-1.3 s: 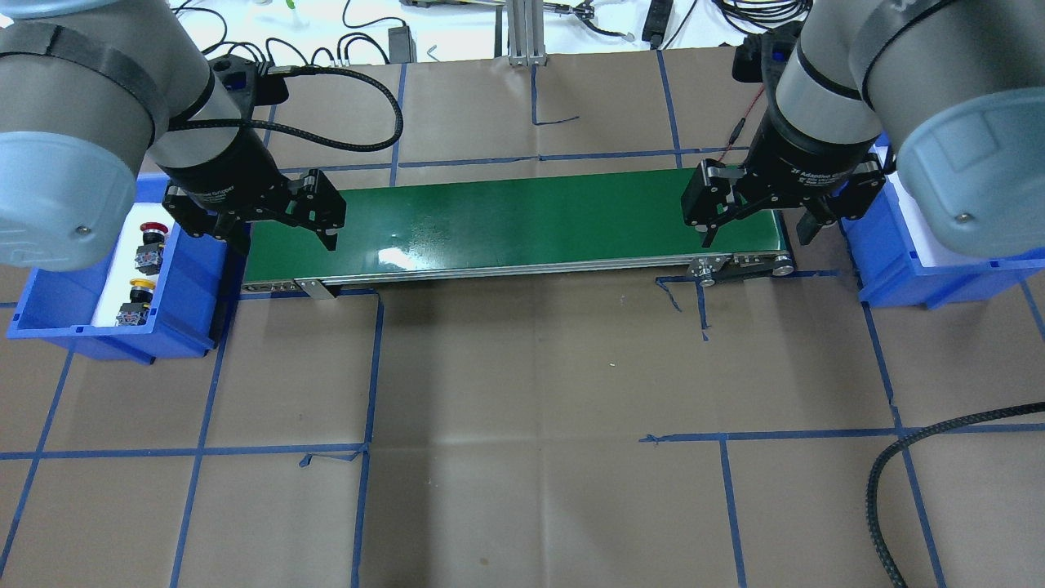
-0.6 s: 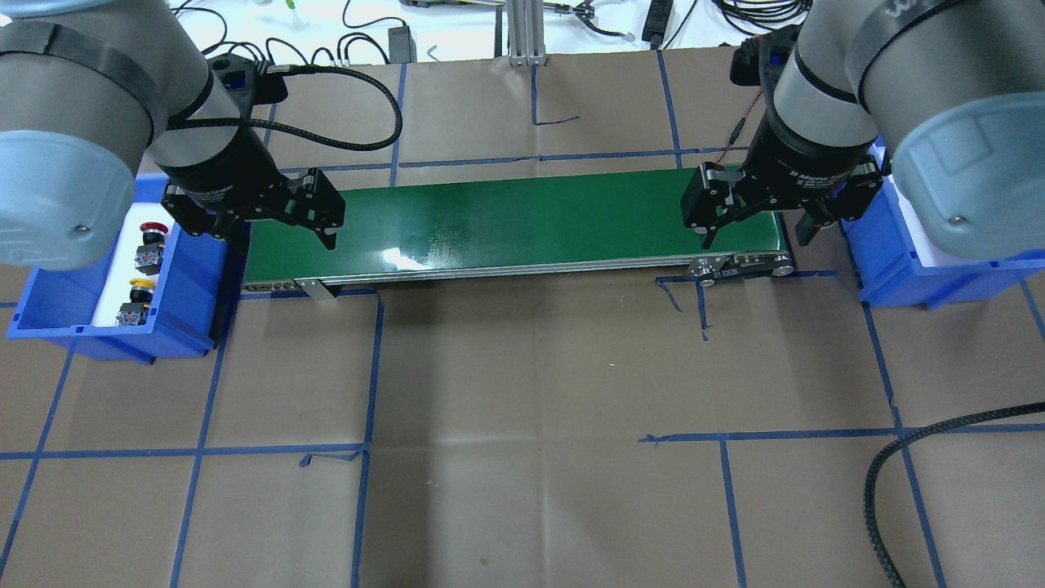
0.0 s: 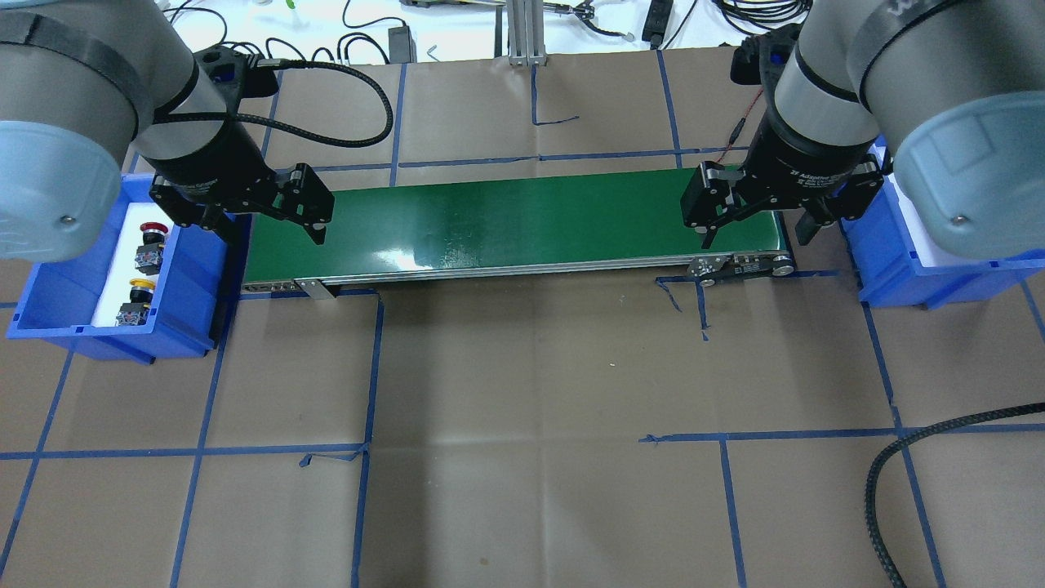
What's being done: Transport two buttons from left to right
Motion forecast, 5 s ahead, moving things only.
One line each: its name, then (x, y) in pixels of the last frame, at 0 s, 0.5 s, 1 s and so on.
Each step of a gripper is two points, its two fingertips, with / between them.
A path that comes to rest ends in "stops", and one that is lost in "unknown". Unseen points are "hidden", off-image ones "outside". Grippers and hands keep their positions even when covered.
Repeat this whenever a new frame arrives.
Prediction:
yellow-capped push button: (137, 302) (137, 302) (137, 302) (137, 302) (137, 302) (137, 302) (137, 302) (137, 302) (137, 302) (116, 289) (81, 260)
robot's left gripper: (238, 239)/(317, 236) (137, 224)/(213, 223) (19, 258)/(91, 256) (5, 272)/(71, 273) (44, 284)/(106, 285) (73, 293)/(131, 294) (96, 299)/(151, 300) (113, 308)/(166, 310) (119, 310)/(163, 311) (119, 303)/(144, 303) (69, 269)/(96, 268)

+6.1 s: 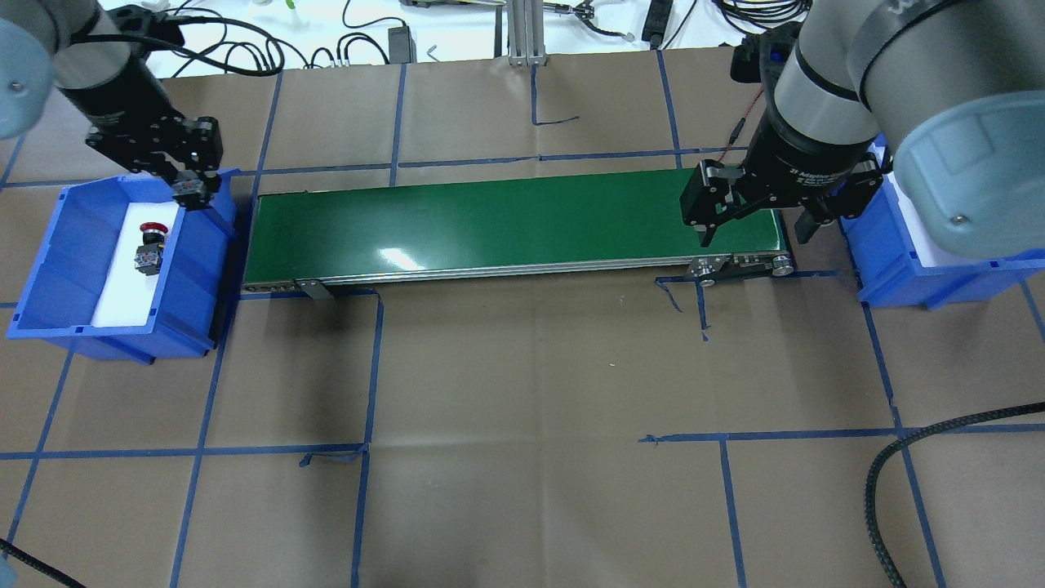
yellow-capped push button: (194, 183) (234, 196) (273, 209) (312, 222) (331, 225) (348, 227) (362, 226) (376, 225) (390, 224) (405, 223) (420, 222)
robot's left gripper: (186, 189)/(217, 188) (278, 212)/(306, 212) (300, 225)/(326, 225) (308, 232)/(333, 232) (284, 204)/(340, 203) (242, 175)/(309, 174) (214, 177)/(287, 175) (146, 175)/(218, 169) (54, 191)/(122, 190) (9, 193)/(73, 192) (38, 194)/(99, 191)

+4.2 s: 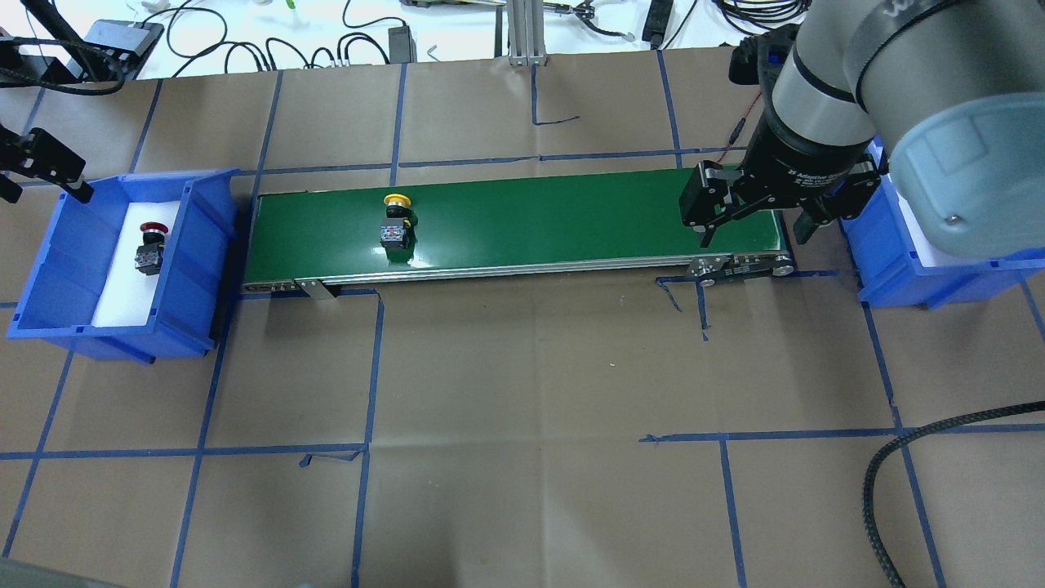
yellow-capped push button: (397, 224) (412, 222) (427, 221) (442, 220) (456, 219) (470, 217) (484, 217) (498, 215) (511, 214) (524, 213) (537, 213)
red-capped push button: (150, 248) (150, 248) (150, 248) (150, 248) (150, 248) (150, 248) (148, 247) (112, 223) (107, 204) (155, 194) (203, 185)
robot's left gripper: (20, 196)/(86, 196) (19, 194)/(82, 191) (58, 198)/(118, 196) (97, 225)/(153, 224) (119, 242)/(172, 241) (127, 246)/(179, 245) (142, 247)/(171, 245) (122, 227)/(147, 226) (58, 197)/(86, 195) (63, 186)/(92, 184) (160, 172)/(190, 168)

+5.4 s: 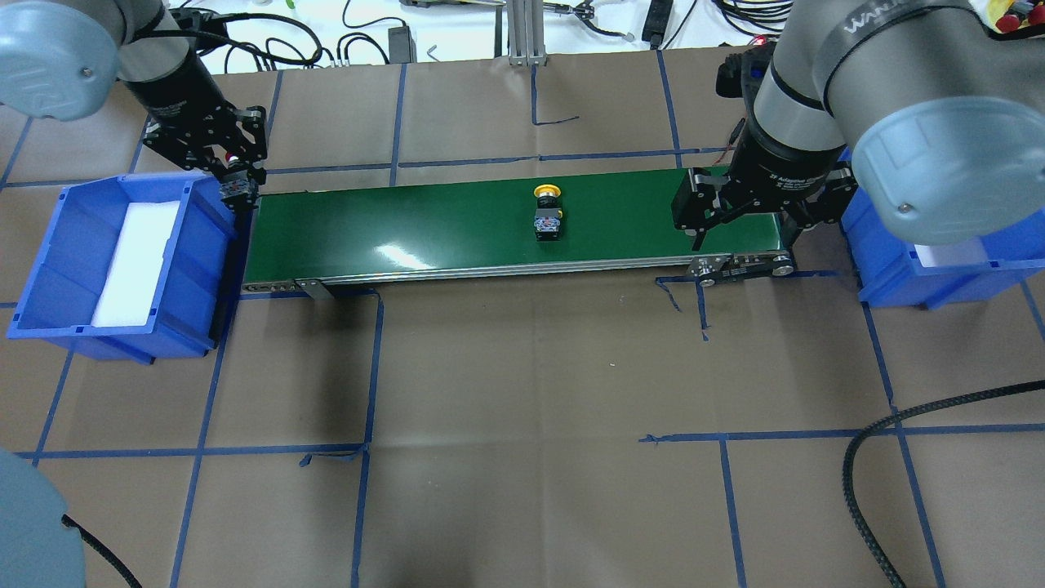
yellow-capped push button: (547, 212) (561, 211) (575, 211) (588, 209) (601, 209) (615, 207) (628, 207) (641, 206) (654, 206) (664, 202) (681, 192)
red-capped push button: (238, 178) (267, 200) (286, 219) (295, 228) (304, 233) (318, 232) (331, 232) (344, 230) (357, 230) (371, 229) (384, 229)
robot's left gripper: (233, 184)/(261, 179) (262, 199)/(289, 197) (279, 218)/(305, 216) (287, 227)/(312, 225) (274, 221)/(322, 218) (248, 201)/(308, 197) (238, 209)/(306, 201) (249, 234)/(327, 224) stops
robot's right gripper: (698, 242)/(781, 240) (693, 232)/(773, 230) (677, 202)/(751, 200) (666, 181)/(735, 179) (651, 184)/(716, 185) (646, 177)/(710, 180) (641, 178)/(703, 184) (636, 179)/(696, 185) (634, 190)/(690, 196) (636, 201)/(687, 205) (654, 192)/(679, 192)

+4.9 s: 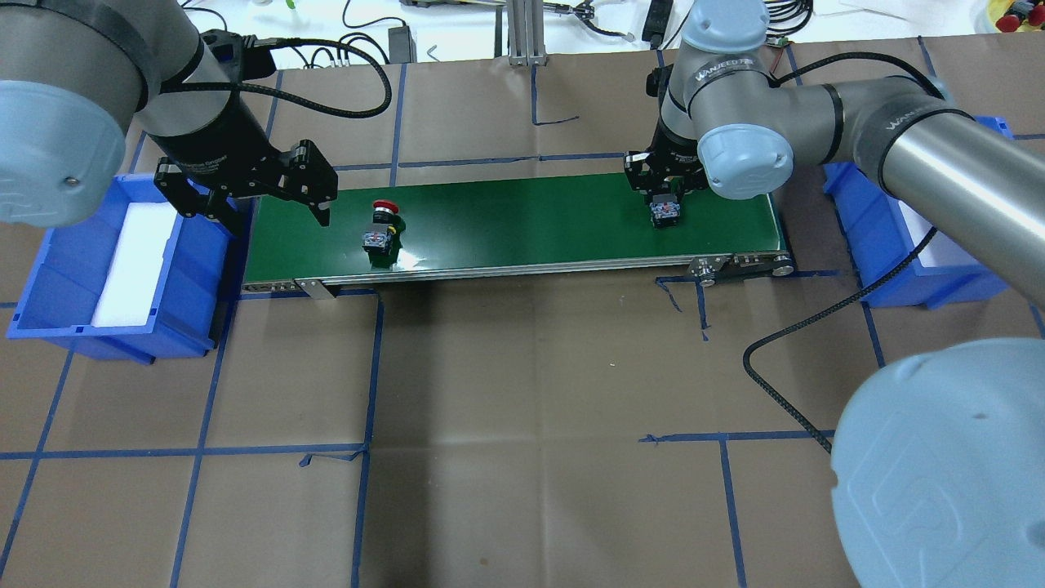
yellow-capped push button: (663, 196) (829, 157) (953, 143) (975, 182) (955, 203) (936, 224) (932, 224) stops
red-capped push button: (382, 229) (396, 228) (409, 227) (424, 225) (437, 225) (451, 224) (465, 223) (480, 222) (494, 220) (509, 219) (523, 219)
robot's right gripper: (652, 196)/(677, 196) (759, 142)/(788, 140) (955, 130)/(987, 125) (949, 183)/(979, 178) (926, 216)/(953, 214) (915, 223)/(941, 221) (912, 211)/(968, 204) (923, 176)/(991, 167) (879, 139)/(957, 137) (759, 140)/(837, 146) (722, 150)/(800, 154)

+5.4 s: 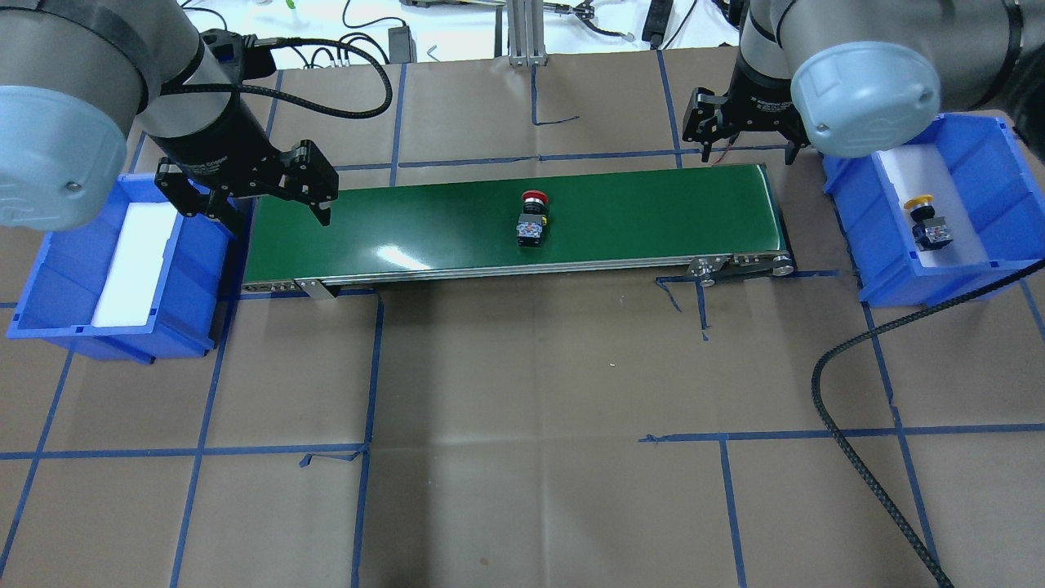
red-capped push button: (532, 219) (548, 217) (562, 216) (576, 216) (593, 214) (608, 214) (624, 213) (638, 211) (653, 209) (684, 194) (705, 183)
robot's right gripper: (710, 153)/(786, 156) (702, 151)/(777, 153) (700, 154)/(774, 156) (692, 151)/(765, 153) (659, 156)/(730, 158) (629, 168)/(692, 174) (607, 180)/(666, 189) (615, 199)/(671, 206) (626, 217)/(678, 223) (664, 215)/(690, 216) (734, 170)/(764, 170)

